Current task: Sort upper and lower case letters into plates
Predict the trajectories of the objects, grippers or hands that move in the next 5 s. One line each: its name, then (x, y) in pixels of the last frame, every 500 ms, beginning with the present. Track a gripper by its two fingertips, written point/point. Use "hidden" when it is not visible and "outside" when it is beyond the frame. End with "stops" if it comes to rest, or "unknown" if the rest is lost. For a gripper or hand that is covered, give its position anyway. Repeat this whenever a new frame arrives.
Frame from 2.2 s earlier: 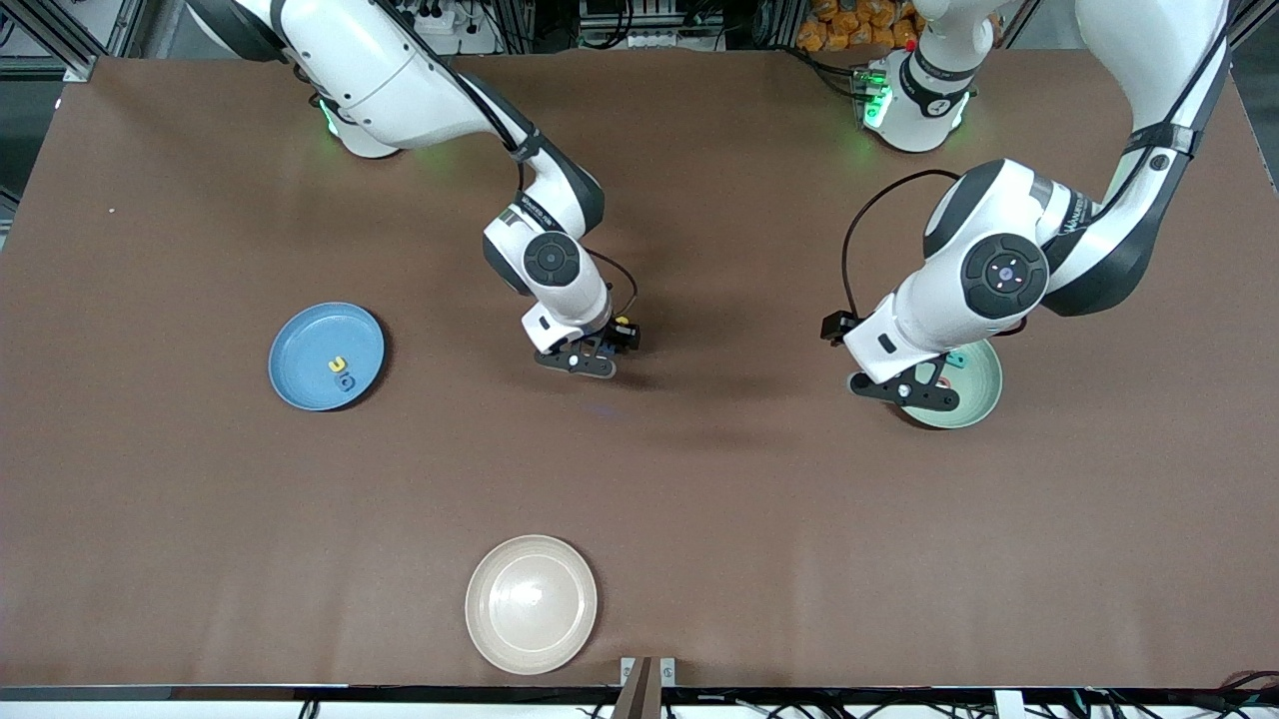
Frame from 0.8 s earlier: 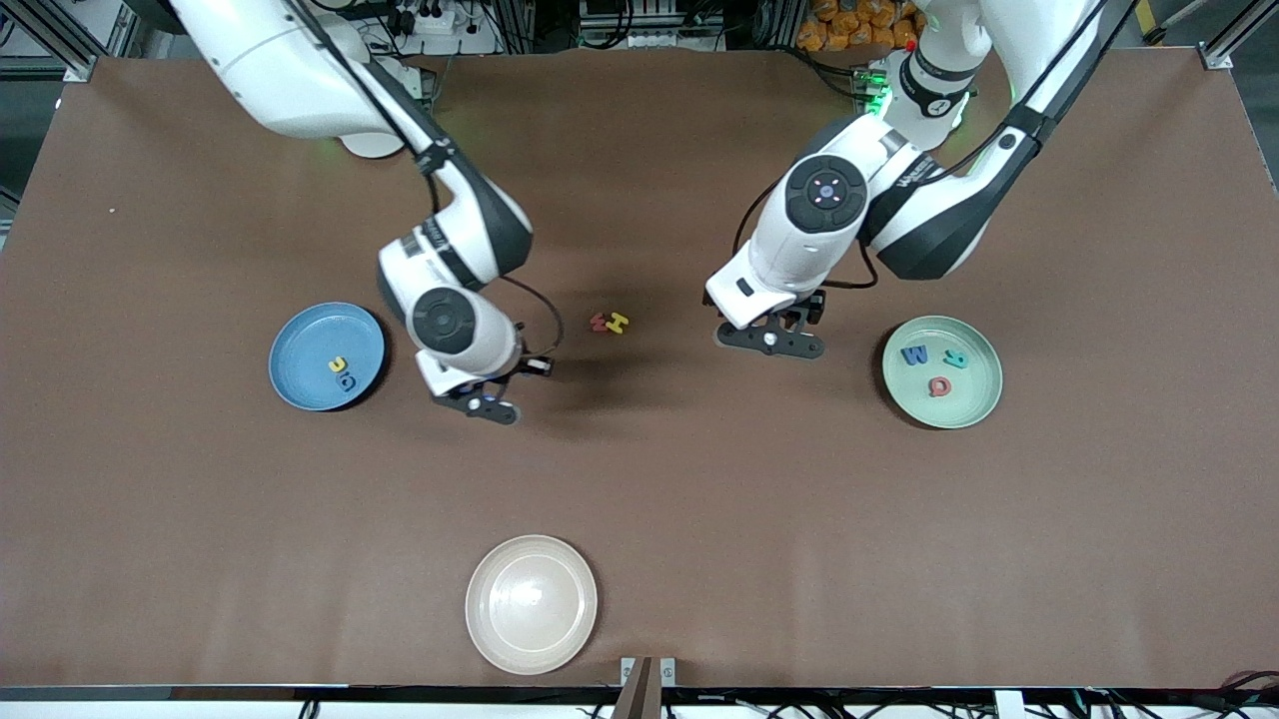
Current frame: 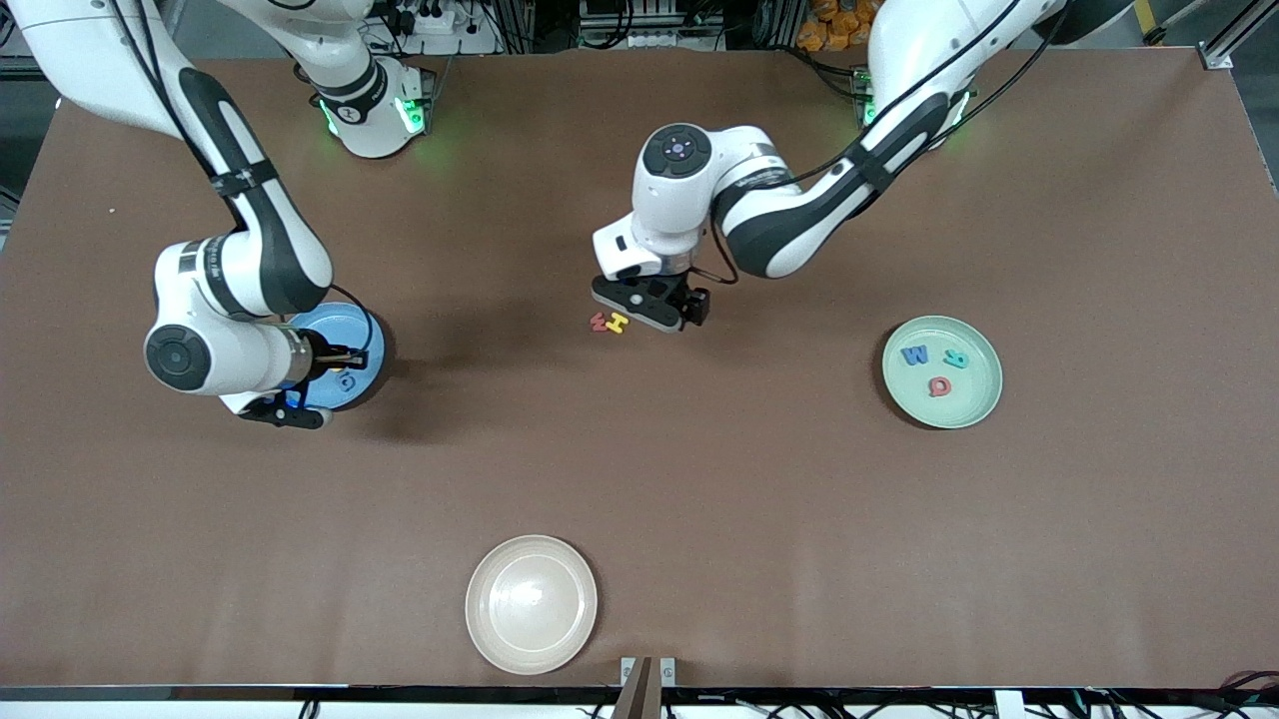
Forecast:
yellow letter H: (618, 322) (618, 322) (618, 322) (618, 322) (618, 322) (618, 322) (618, 326) hidden hidden hidden (935, 357)
robot's left gripper: (630, 302)/(681, 325) (607, 290)/(649, 316) (603, 294)/(643, 322) (605, 294)/(644, 322) (600, 299)/(637, 327) (608, 308)/(637, 332) (616, 325)/(629, 336) (654, 360)/(672, 369) (799, 380)/(821, 385) (936, 351)/(958, 353) (944, 354)/(987, 357)
robot's right gripper: (341, 353)/(364, 356) (325, 342)/(346, 345) (297, 337)/(344, 343) (255, 337)/(309, 345) (253, 343)/(311, 350) (256, 347)/(317, 353) (242, 349)/(303, 357) (257, 355)/(319, 361) (365, 336)/(424, 351) (534, 328)/(591, 328) (578, 321)/(629, 308)

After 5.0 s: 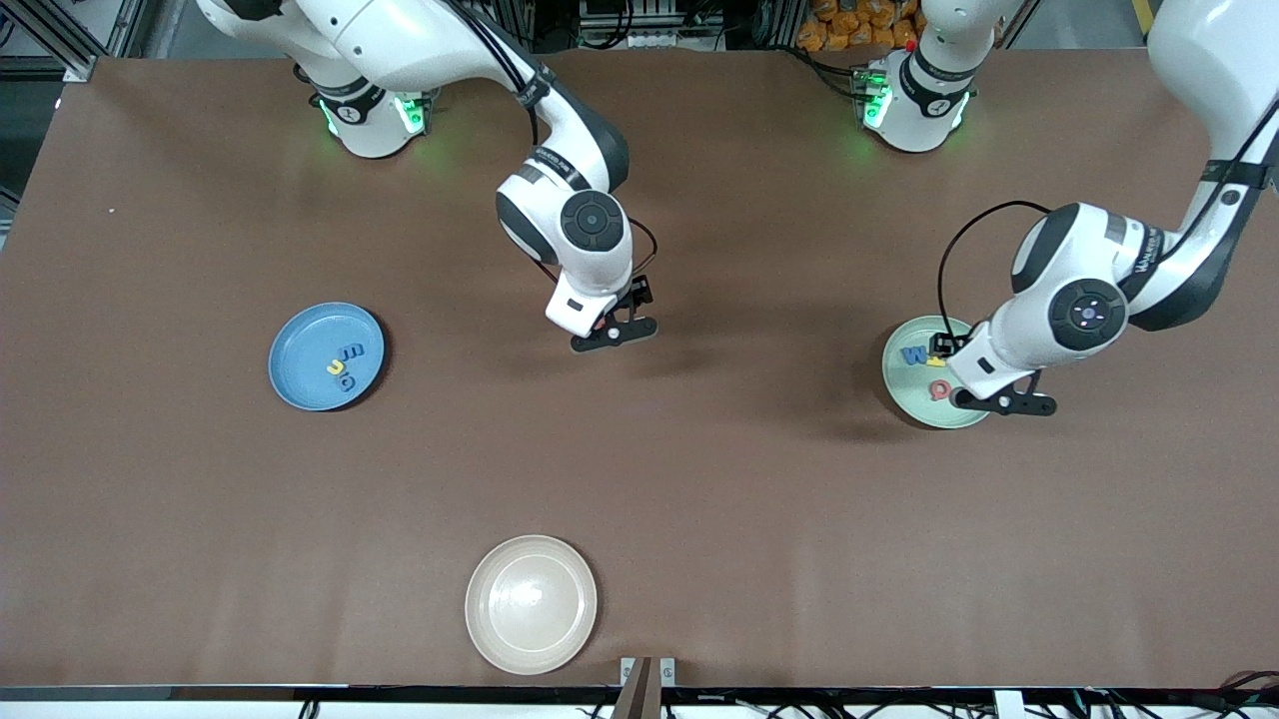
robot's left gripper: (944, 354)/(986, 357) (999, 373)/(1073, 372) (1028, 359)/(1110, 355) (1020, 354)/(1103, 348) (1017, 337)/(1101, 328) (1020, 308)/(1103, 301) (1032, 292)/(1114, 285) (1036, 292)/(1118, 287) (1049, 285)/(1133, 280) (1047, 281)/(1130, 276) (1045, 273)/(1128, 267)
robot's right gripper: (578, 321)/(629, 308) (580, 319)/(627, 303) (580, 322)/(626, 306) (580, 327)/(626, 311) (593, 327)/(617, 319) (598, 325)/(612, 320) (578, 328)/(593, 325) (543, 340)/(559, 336) (543, 340)/(559, 336) (543, 340)/(559, 336) (524, 346)/(540, 343)

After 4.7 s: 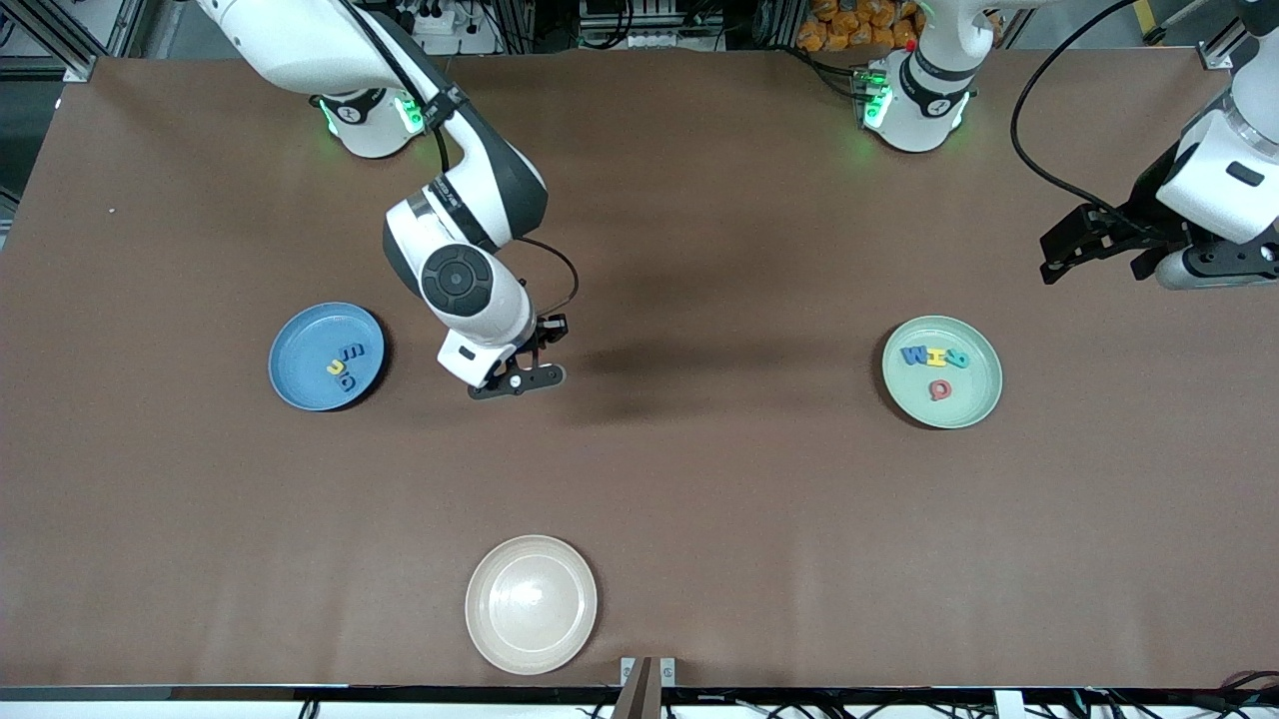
robot's left gripper: (1047, 279)/(1131, 274) (1047, 266)/(1130, 261) (1054, 261)/(1138, 255) (1052, 261)/(1136, 254) (1038, 254)/(1121, 249) stops
robot's right gripper: (543, 340)/(559, 336) (524, 346)/(540, 343) (380, 367)/(396, 364) (370, 365)/(385, 362) (327, 369)/(343, 367) (323, 368)/(338, 366) (317, 360)/(334, 358) (262, 372)/(317, 367) (217, 383)/(285, 374) (146, 357)/(222, 351) (133, 339)/(213, 332)

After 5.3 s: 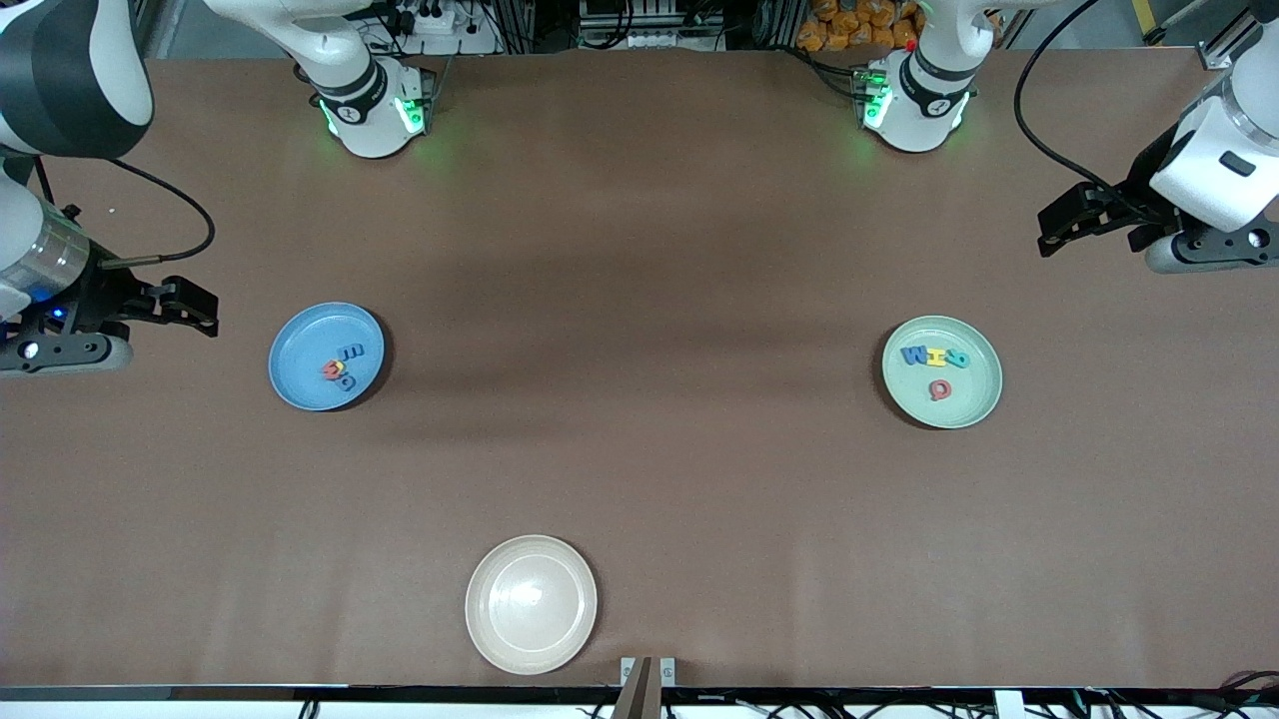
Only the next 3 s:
robot's right gripper: (131, 336)/(212, 330) (67, 313)/(158, 311) (42, 282)/(136, 284) (100, 284)/(182, 284) (118, 282)/(196, 283) stops

